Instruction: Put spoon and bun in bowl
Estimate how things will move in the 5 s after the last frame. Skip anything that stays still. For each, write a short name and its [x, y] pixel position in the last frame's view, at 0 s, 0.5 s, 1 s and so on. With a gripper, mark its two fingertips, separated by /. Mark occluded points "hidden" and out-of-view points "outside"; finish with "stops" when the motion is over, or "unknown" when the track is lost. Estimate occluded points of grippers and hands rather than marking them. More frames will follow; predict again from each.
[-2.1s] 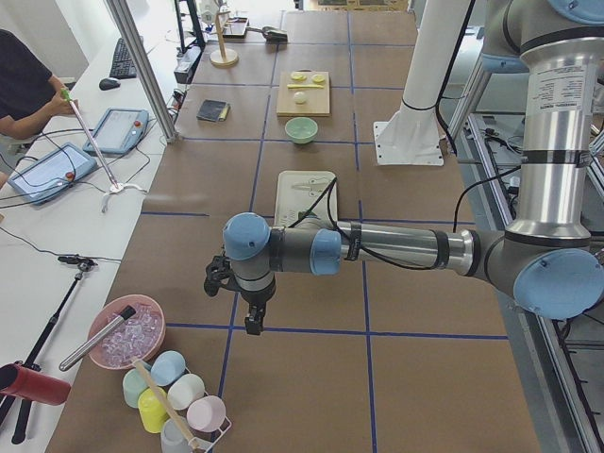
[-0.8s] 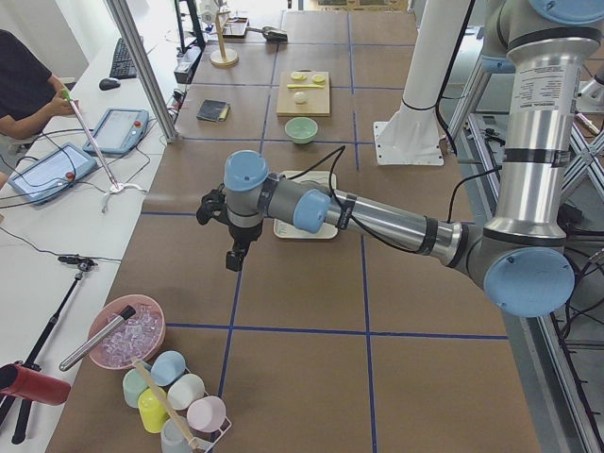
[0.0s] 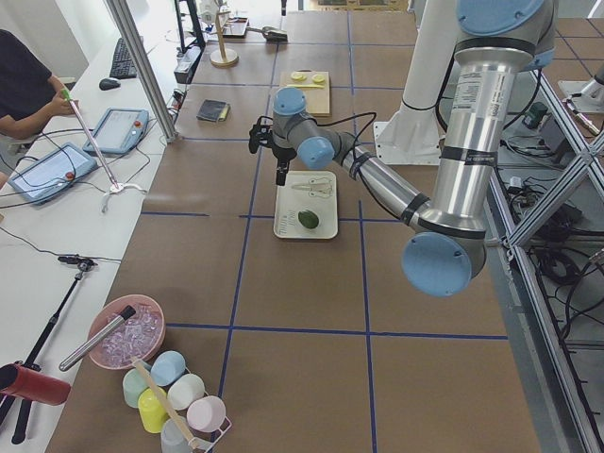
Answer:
white spoon: [308, 187] [308, 187] [308, 187] [308, 187] [308, 187] [307, 185] [303, 172] [295, 152] [288, 131] [290, 125] [295, 122]
left gripper: [279, 185]/[282, 183] [291, 190]/[293, 188] [301, 195]/[304, 192] [305, 193]/[307, 190] [306, 190]/[308, 188] [306, 187]/[308, 185] [302, 174]/[304, 172] [294, 154]/[296, 152] [287, 134]/[289, 131] [289, 127]/[291, 125] [295, 125]/[296, 122]
right gripper: [283, 15]/[284, 13] [282, 21]/[283, 19] [280, 27]/[282, 25] [280, 27]/[281, 25] [279, 27]/[281, 25] [279, 28]/[281, 25] [281, 37]/[283, 34] [287, 53]/[288, 50] [292, 70]/[293, 66] [295, 79]/[296, 75] [298, 85]/[299, 81]

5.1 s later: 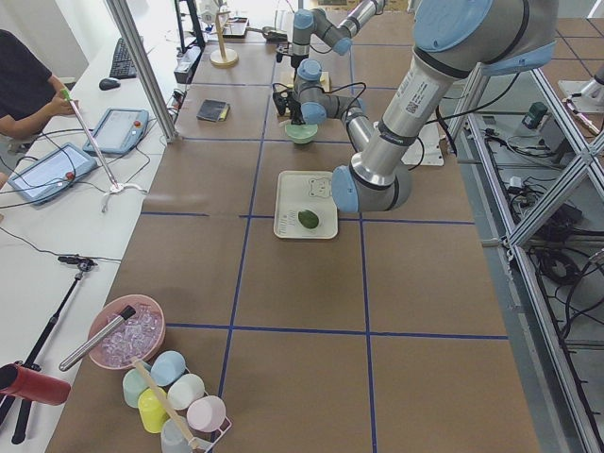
left gripper: [295, 125]/[297, 122] [294, 125]/[296, 122] [293, 126]/[295, 123] [292, 128]/[295, 125] [291, 131]/[294, 128] [290, 133]/[293, 130] [285, 137]/[288, 135] [272, 148]/[275, 145] [256, 164]/[259, 161] [235, 194]/[239, 191] [229, 242]/[233, 238]
right gripper: [298, 86]/[299, 82] [298, 87]/[299, 84] [297, 89]/[298, 85] [297, 87]/[297, 83] [296, 85]/[297, 81] [293, 83]/[294, 79] [288, 81]/[289, 78] [292, 90]/[293, 86] [294, 100]/[295, 97] [293, 116]/[294, 112] [287, 94]/[289, 90]

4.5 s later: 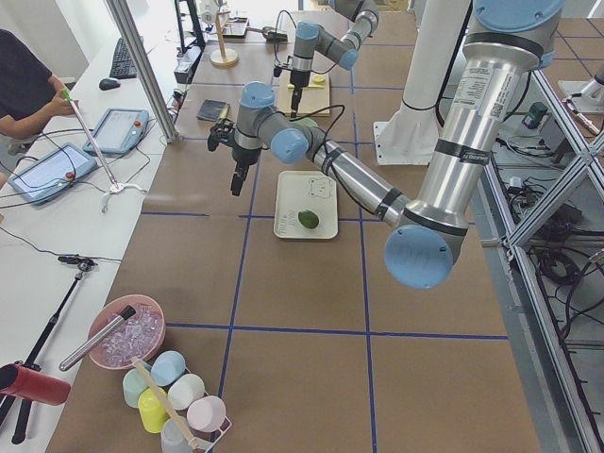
left gripper: [234, 195]/[238, 193] [228, 244]/[233, 241] [223, 293]/[227, 289] [231, 316]/[236, 311] [242, 332]/[247, 326] [246, 338]/[251, 332] stops
right gripper: [293, 117]/[294, 113] [287, 93]/[288, 89] [281, 68]/[282, 65] [281, 46]/[283, 43] [282, 24]/[284, 22] outside outside outside outside outside outside

